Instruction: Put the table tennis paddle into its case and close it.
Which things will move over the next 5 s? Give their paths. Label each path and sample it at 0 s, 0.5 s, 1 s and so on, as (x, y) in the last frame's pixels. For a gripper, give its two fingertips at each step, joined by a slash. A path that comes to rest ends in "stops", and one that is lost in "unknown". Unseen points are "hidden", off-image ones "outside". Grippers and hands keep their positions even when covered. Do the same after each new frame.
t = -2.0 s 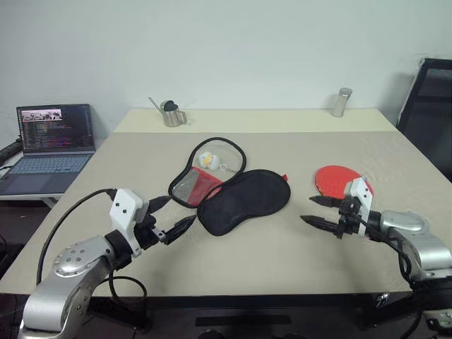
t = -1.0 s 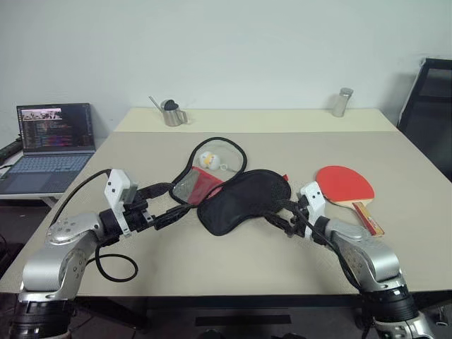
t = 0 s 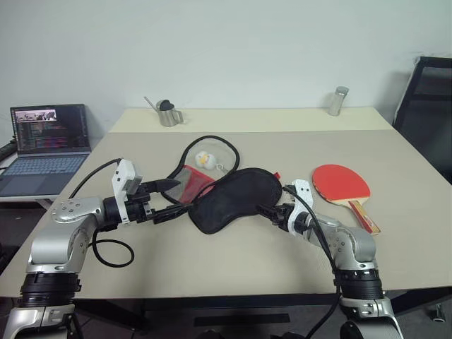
red table tennis paddle: (344, 189) (341, 188) (340, 188) (339, 188) (335, 187) stops
red and black paddle case: (219, 185) (216, 185) (216, 183) (227, 185) (239, 186) (237, 186) (236, 187) (234, 187) (234, 187) (234, 187) (239, 189)
left gripper: (181, 182)/(194, 205) (181, 182)/(194, 205) (181, 183)/(194, 206) (183, 185)/(195, 209) (186, 186)/(198, 210) (188, 187)/(201, 211) (193, 187)/(206, 211) (194, 184)/(206, 208) stops
right gripper: (272, 208)/(256, 207) (259, 208)/(251, 206) (253, 207)/(250, 205) (272, 206)/(268, 204) (287, 192)/(284, 189) (286, 182)/(283, 180) (299, 167)/(280, 173) (285, 194)/(266, 198) (286, 197)/(266, 200) (275, 203)/(259, 204) (281, 208)/(277, 203)

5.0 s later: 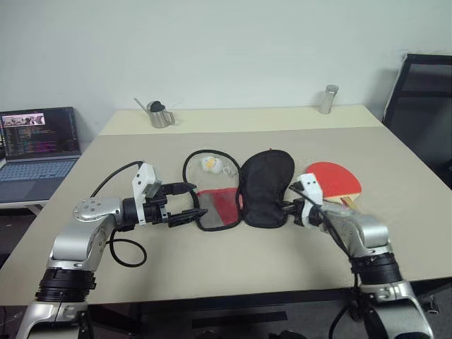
red table tennis paddle: (335, 187) (333, 186) (333, 186) (333, 186) (333, 186) (331, 187) (337, 184) (326, 179) (300, 175) (274, 172) (275, 172)
red and black paddle case: (239, 189) (251, 185) stops
left gripper: (197, 186)/(208, 210) (197, 186)/(209, 210) (204, 183)/(215, 208) (211, 180)/(221, 207) (218, 178)/(226, 207) (213, 181)/(222, 208) stops
right gripper: (281, 208)/(277, 203) (293, 191)/(290, 188) (318, 195)/(307, 194) (342, 199)/(324, 200) (358, 203)/(335, 206) (350, 201)/(328, 205) (351, 202)/(341, 202) (339, 198)/(330, 198) (312, 195)/(303, 195) (285, 192)/(277, 192) (284, 193)/(275, 194)

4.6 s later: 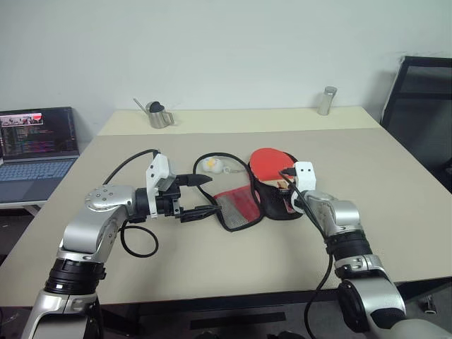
left gripper: (213, 179)/(222, 207) (213, 179)/(222, 207) (212, 180)/(221, 208) (211, 182)/(220, 210) (211, 181)/(220, 210) (210, 181)/(220, 209) (210, 181)/(220, 209) (205, 183)/(216, 210) (186, 184)/(200, 206) (186, 186)/(202, 203) (207, 182)/(222, 198)
right gripper: (285, 192)/(277, 192) (283, 194)/(274, 194) (283, 195)/(272, 196) (285, 195)/(273, 196) (290, 193)/(279, 195) (288, 196)/(275, 199) (288, 196)/(269, 201) (295, 185)/(274, 194) (310, 167)/(293, 188) (304, 171)/(292, 198) (308, 175)/(296, 202)

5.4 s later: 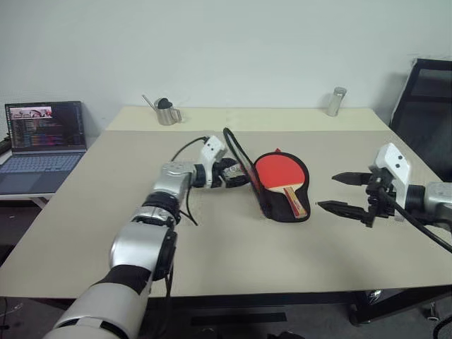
red table tennis paddle: (281, 178) (280, 178) (277, 177) (278, 178) (276, 177) (269, 179) (255, 183) (240, 186) (238, 198) (240, 211) (242, 224)
red and black paddle case: (268, 181) (282, 182) (278, 183) (279, 183) (276, 183) (270, 185) (256, 189) (242, 193) (240, 207) (242, 221) (244, 236)
white duck zipper charm: hidden (215, 163) (213, 164) (215, 163) (212, 164) (210, 165) (207, 166) (205, 167) (205, 170) (207, 175) (208, 179)
left gripper: (237, 162)/(251, 179) (274, 161)/(290, 179) (229, 157)/(243, 175) (198, 154)/(213, 173) (200, 150)/(215, 171) (198, 154)/(211, 176) (193, 167)/(205, 190) (189, 180)/(199, 203) (189, 196)/(196, 222) (190, 206)/(194, 235) (191, 217)/(193, 249)
right gripper: (331, 178)/(316, 203) (350, 186)/(332, 210) (330, 178)/(310, 191) (317, 180)/(297, 185) (309, 188)/(288, 189) (300, 188)/(282, 190) (282, 192)/(268, 193) (264, 195)/(255, 196) (258, 214)/(252, 213) (259, 231)/(254, 229) (261, 248)/(256, 244)

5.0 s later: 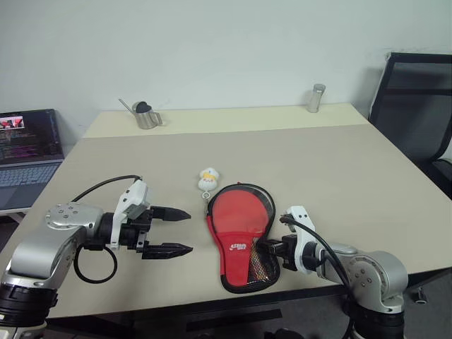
left gripper: (191, 217)/(193, 249) (192, 215)/(194, 247) (194, 215)/(195, 247) (194, 211)/(197, 243) (192, 202)/(199, 231) (191, 194)/(201, 220) (187, 173)/(203, 194) (201, 166)/(220, 181) (209, 176)/(227, 190) (211, 176)/(225, 188) (212, 175)/(223, 185)
right gripper: (261, 248)/(256, 244) (261, 249)/(257, 245) (261, 250)/(257, 246) (261, 244)/(254, 243) (258, 229)/(245, 235) (254, 213)/(235, 227) (254, 204)/(234, 220) (253, 203)/(232, 220) (253, 203)/(232, 218) (250, 206)/(231, 220) (246, 209)/(230, 221)

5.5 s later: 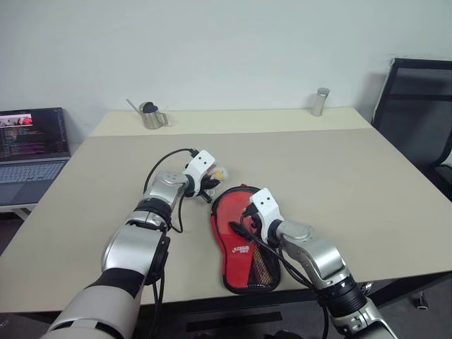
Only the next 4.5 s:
red table tennis paddle: (244, 227) (247, 227) (252, 227) (266, 227) (266, 227) (262, 227) (261, 227) (263, 227) (262, 227) (256, 227)
red and black paddle case: (246, 238) (249, 238) (254, 238) (266, 238) (265, 238) (261, 238) (260, 237) (263, 237) (262, 237) (255, 237)
white duck zipper charm: (218, 175) (242, 168) hidden hidden hidden (285, 184) (285, 184) (287, 184) (286, 184) (280, 184)
left gripper: (214, 174)/(220, 182) (237, 167)/(244, 174) (266, 167)/(272, 173) (295, 179)/(297, 186) (295, 179)/(297, 186) (283, 165)/(288, 189) (236, 154)/(252, 180) (205, 177)/(218, 195) (201, 180)/(212, 202) (198, 182)/(210, 204)
right gripper: (242, 213)/(229, 223) (250, 215)/(237, 224) (256, 218)/(244, 227) (259, 218)/(246, 228) (256, 220)/(244, 230) (252, 221)/(239, 231) (262, 214)/(244, 226) (292, 184)/(272, 197) (296, 198)/(278, 205) (287, 202)/(280, 198)

